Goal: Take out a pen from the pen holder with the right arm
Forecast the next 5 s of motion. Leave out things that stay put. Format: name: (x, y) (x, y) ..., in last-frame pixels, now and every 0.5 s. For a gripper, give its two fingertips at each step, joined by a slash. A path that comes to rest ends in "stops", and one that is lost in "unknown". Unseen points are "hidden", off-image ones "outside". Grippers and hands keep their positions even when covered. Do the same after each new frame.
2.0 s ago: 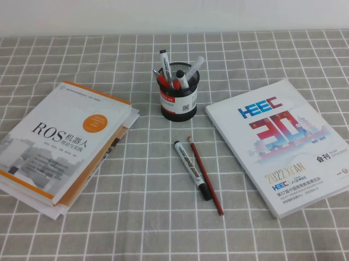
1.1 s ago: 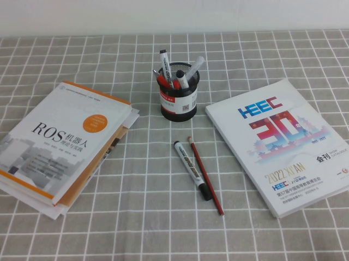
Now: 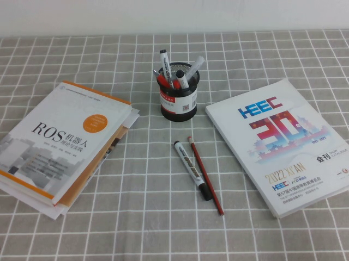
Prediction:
black robot gripper: outside outside (277, 130)/(299, 116) (213, 93)/(234, 84) (186, 88)/(204, 77) (172, 80)/(192, 67) (174, 69)/(194, 56) (170, 71)/(190, 59) (171, 75)/(190, 63) (172, 69)/(190, 59) (176, 64)/(191, 56)

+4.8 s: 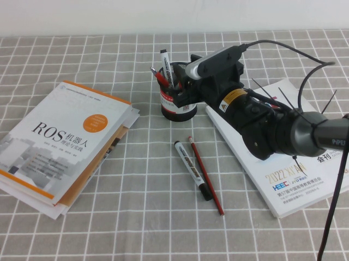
white marker with black cap: hidden (187, 87) (189, 75) (191, 63) (211, 42) (230, 126) (191, 172) (178, 179) (175, 180) stops
black robot gripper: (174, 65)/(192, 55) (178, 62)/(189, 57) (180, 47)/(190, 42) (181, 33)/(192, 27) (203, 15)/(213, 8) (217, 87)/(228, 82) (171, 137)/(181, 132) (158, 145)/(169, 139) (157, 145)/(170, 138) (170, 151)/(182, 142) (240, 180)/(239, 168)

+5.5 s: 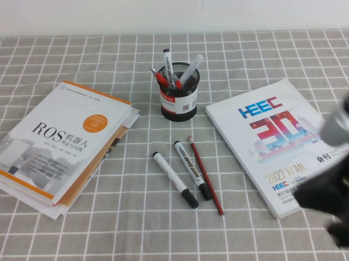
black robot gripper: (311, 209)/(297, 193) (342, 233)/(326, 195) outside outside outside outside outside outside outside outside outside

